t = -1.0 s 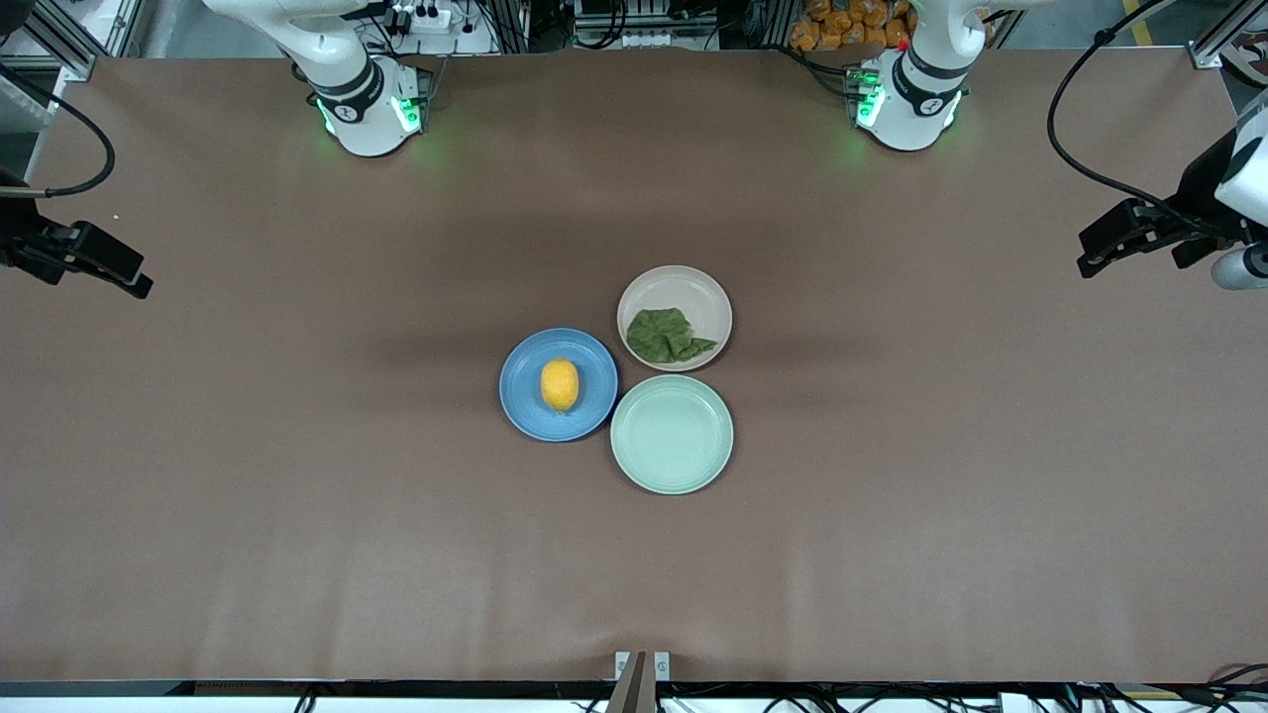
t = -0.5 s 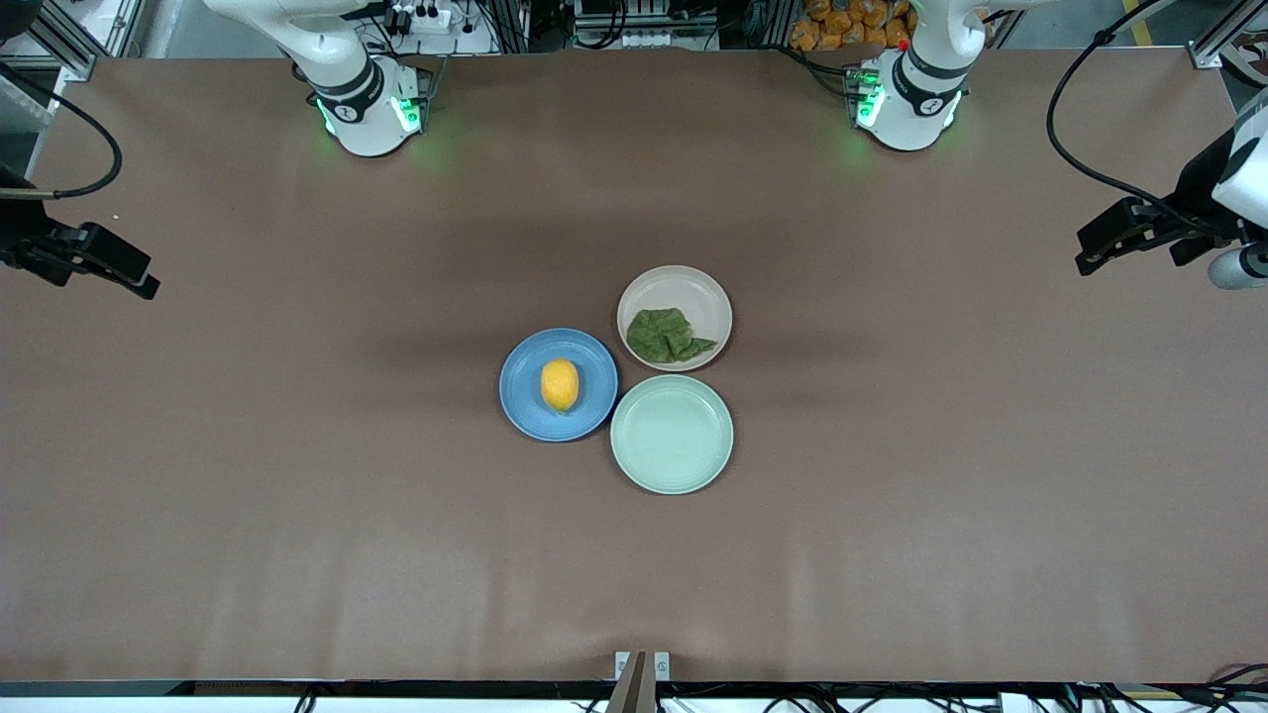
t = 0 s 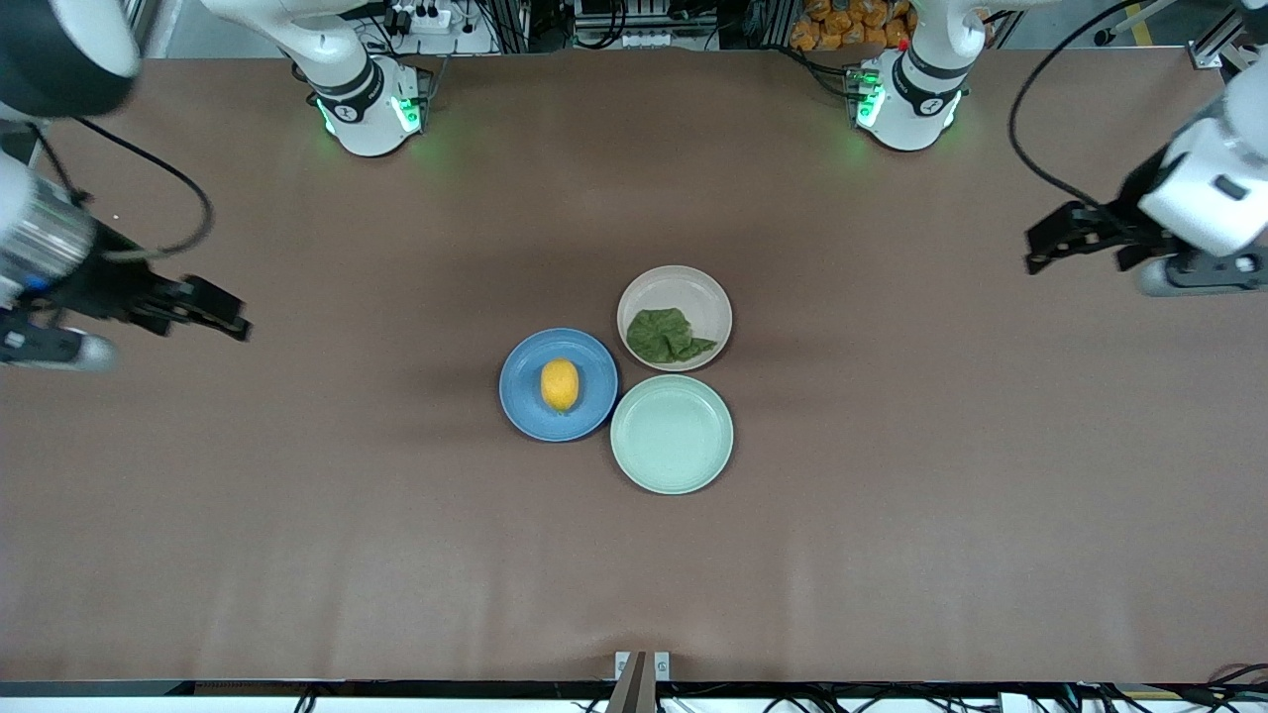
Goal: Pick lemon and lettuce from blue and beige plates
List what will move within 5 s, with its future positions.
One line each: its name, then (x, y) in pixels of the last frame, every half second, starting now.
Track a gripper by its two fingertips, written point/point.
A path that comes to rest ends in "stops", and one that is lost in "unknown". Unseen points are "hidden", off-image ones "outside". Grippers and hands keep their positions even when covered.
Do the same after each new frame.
yellow lemon: (561, 384) (561, 384) (561, 384) (561, 384) (561, 384) (561, 384) (561, 384) (495, 404) (372, 408) (327, 401) (319, 396)
green lettuce leaf: (668, 337) (668, 337) (668, 337) (668, 337) (668, 337) (668, 337) (668, 337) (668, 337) (671, 338) (724, 347) (831, 371)
robot's left gripper: (1029, 268)/(1111, 264) (909, 283)/(981, 281) (797, 309)/(860, 304) (715, 307)/(772, 297) (655, 325)/(705, 312) (658, 336)/(706, 325) (658, 336)/(698, 327) (666, 341)/(684, 337) (668, 345)/(669, 344) (702, 339)/(704, 339) (853, 376)/(855, 376)
robot's right gripper: (176, 329)/(247, 334) (365, 372)/(429, 382) (460, 386)/(517, 400) (529, 381)/(583, 388) (529, 381)/(582, 384) (530, 378)/(582, 380) (542, 381)/(576, 383) (480, 388)/(517, 392) (343, 397)/(381, 394) (303, 393)/(336, 380) (301, 394)/(329, 376)

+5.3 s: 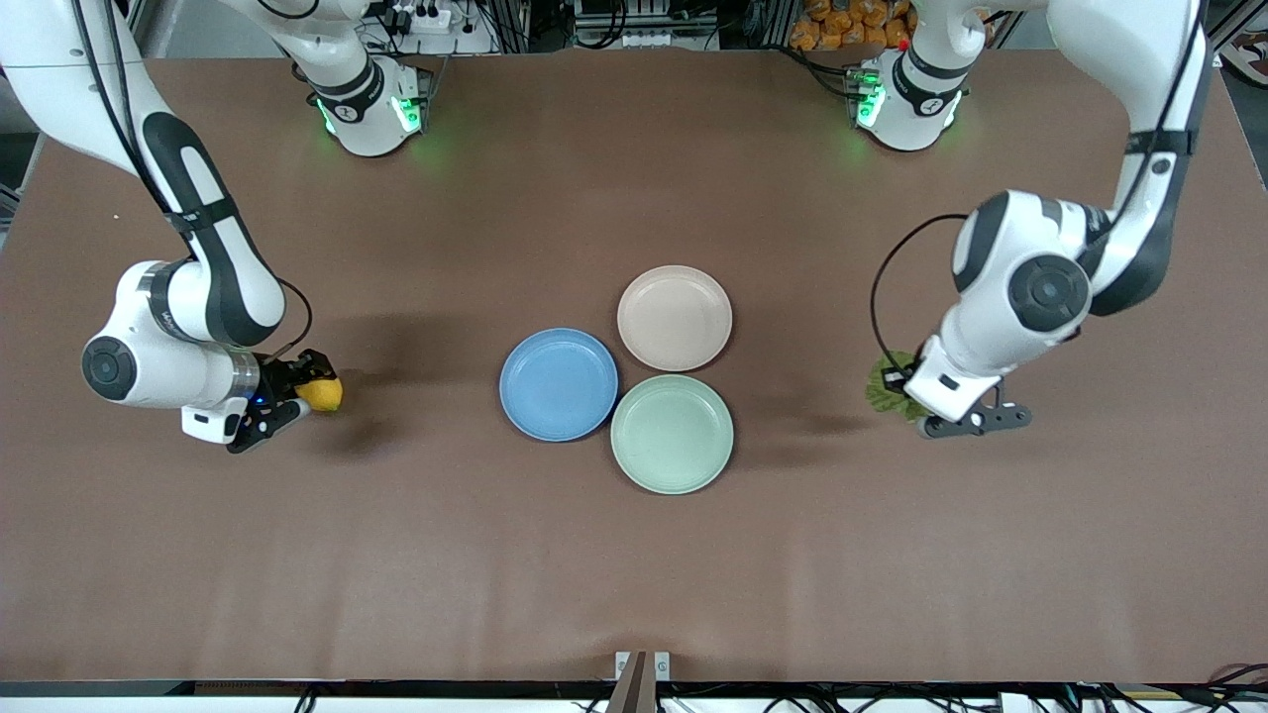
robot's left gripper: (908, 391)/(910, 391) (929, 401)/(936, 400) (926, 420)/(973, 413) (992, 384)/(1065, 372) (1026, 328)/(1109, 316) (1038, 305)/(1124, 295) (1056, 299)/(1143, 288) (1056, 296)/(1143, 285) (1055, 295)/(1140, 284) (1025, 280)/(1105, 274) (1029, 282)/(1110, 276)
robot's right gripper: (302, 392)/(330, 374) (305, 390)/(333, 372) (295, 395)/(335, 368) (248, 405)/(294, 372) (214, 393)/(275, 366) (128, 310)/(208, 290) (88, 274)/(173, 260) (96, 284)/(180, 270) (85, 292)/(170, 279) (86, 294)/(171, 282) (84, 299)/(169, 290)

